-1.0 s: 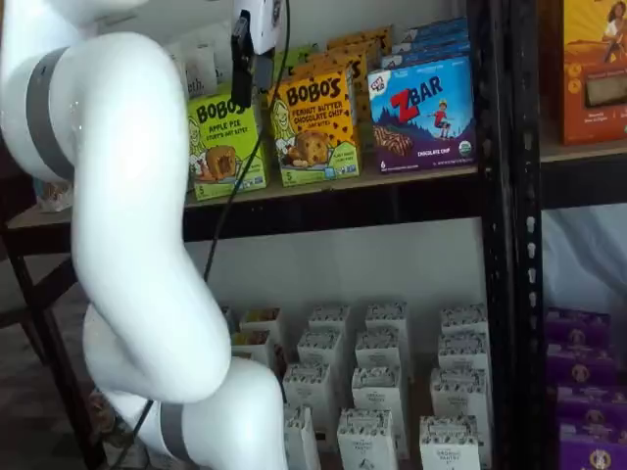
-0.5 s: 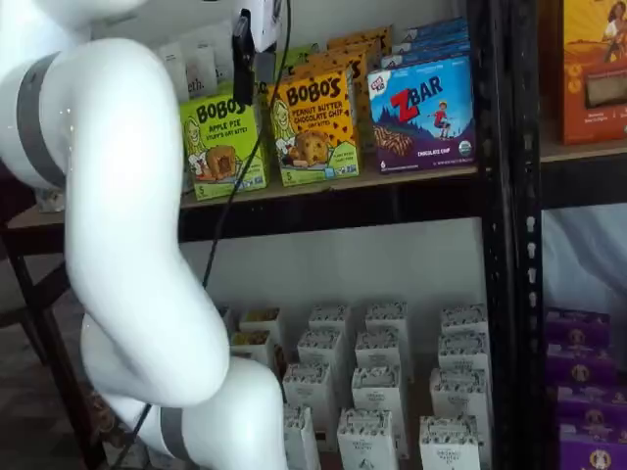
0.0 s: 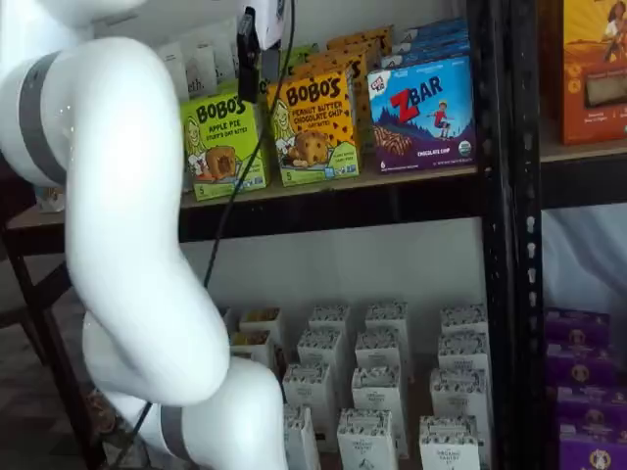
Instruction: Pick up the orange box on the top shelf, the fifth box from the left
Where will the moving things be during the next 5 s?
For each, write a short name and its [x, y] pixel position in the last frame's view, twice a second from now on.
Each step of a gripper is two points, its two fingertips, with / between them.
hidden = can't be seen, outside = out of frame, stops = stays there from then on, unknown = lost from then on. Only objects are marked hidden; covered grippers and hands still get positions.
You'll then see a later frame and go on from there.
gripper: [250, 97]/[270, 77] [271, 83]/[289, 61] [306, 71]/[320, 44] [310, 76]/[323, 47] [313, 84]/[325, 55] [314, 93]/[326, 68] [322, 101]/[333, 78] [325, 105]/[336, 83] [324, 109]/[336, 86] stops

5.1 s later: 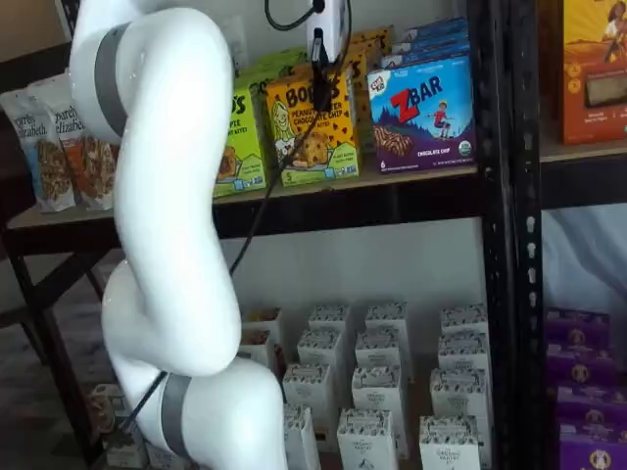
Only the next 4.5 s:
orange Bobo's peanut butter chocolate chip box: [315, 126] [315, 126] [314, 126] [314, 126] [313, 126] [310, 125] [305, 126] [295, 129] [289, 135] [286, 140]
gripper: [325, 105]/[333, 89] [325, 107]/[333, 91] [325, 108]/[332, 92] [325, 108]/[330, 97] [324, 106]/[329, 95] [321, 104]/[327, 93] [316, 104]/[322, 94] [305, 104]/[312, 94] [299, 109]/[306, 99] [294, 124]/[302, 113]

